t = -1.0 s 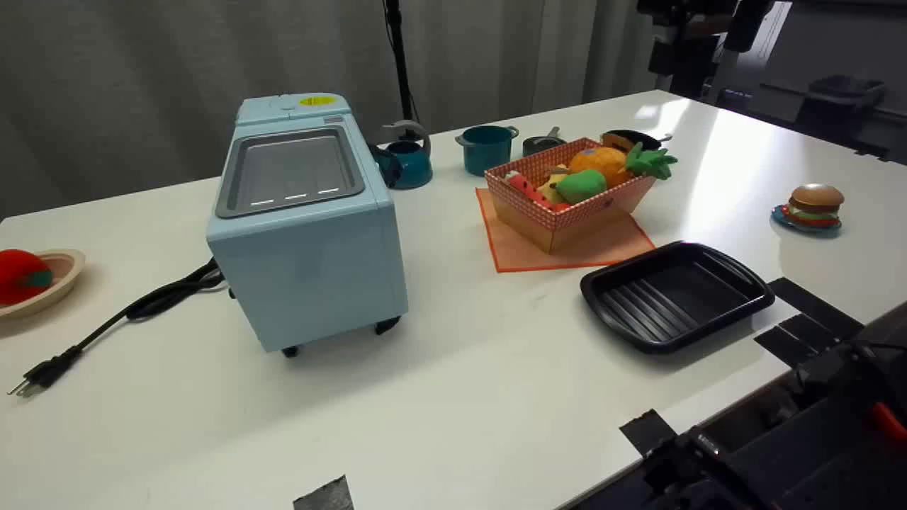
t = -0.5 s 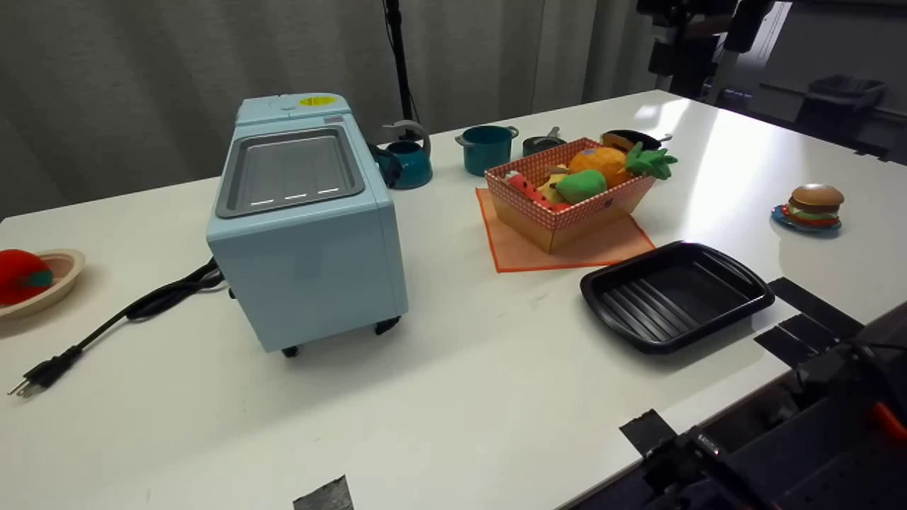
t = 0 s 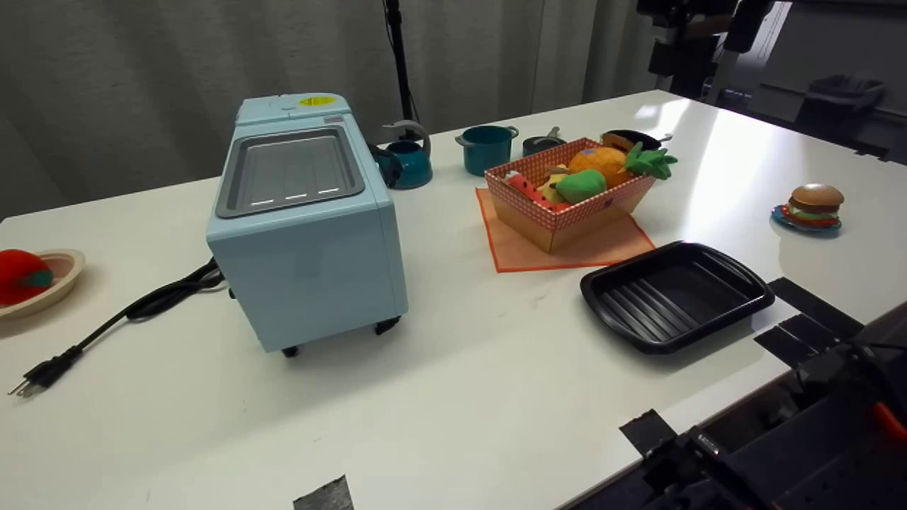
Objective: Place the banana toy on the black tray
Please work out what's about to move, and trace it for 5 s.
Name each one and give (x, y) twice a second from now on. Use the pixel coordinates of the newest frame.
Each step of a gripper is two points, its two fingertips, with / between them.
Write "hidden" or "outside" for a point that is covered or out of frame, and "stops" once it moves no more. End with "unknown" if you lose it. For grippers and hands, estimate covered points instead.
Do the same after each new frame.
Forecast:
yellow plush banana: (565, 183) (565, 183) (565, 183) (565, 183) (565, 183) (570, 183) (570, 183) (570, 180) (570, 177) (564, 156) (569, 125)
gripper: (735, 50)/(665, 72) (733, 43)/(666, 57) (684, 52)/(627, 59) (631, 92)/(581, 98) (606, 134)/(562, 141) (601, 171)/(559, 178) (597, 178)/(560, 183) (582, 178)/(569, 179) (577, 173)/(575, 173) (577, 142)/(574, 142) (581, 103)/(579, 103)

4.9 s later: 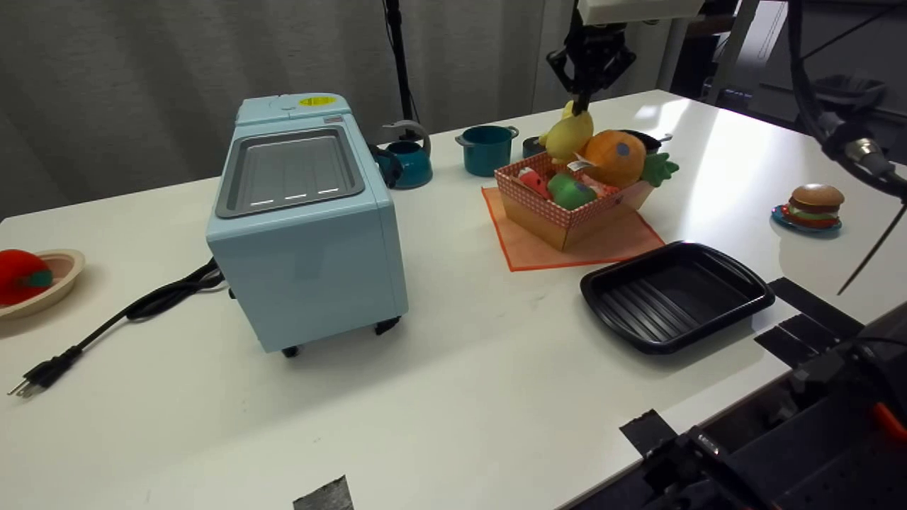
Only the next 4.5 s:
yellow plush banana: (567, 133) (576, 106) (591, 119) (627, 182) (658, 241) (672, 273) (676, 299) (682, 296) stops
plush pineapple: (626, 160) (589, 174) stops
gripper: (580, 115)/(577, 115) (592, 81)/(589, 81) (607, 94)/(604, 94) (641, 157)/(638, 157) (676, 218)/(672, 218) (688, 247)/(684, 247) (701, 248)/(675, 248) (722, 238)/(655, 239) (721, 201)/(647, 201) (719, 137)/(644, 137)

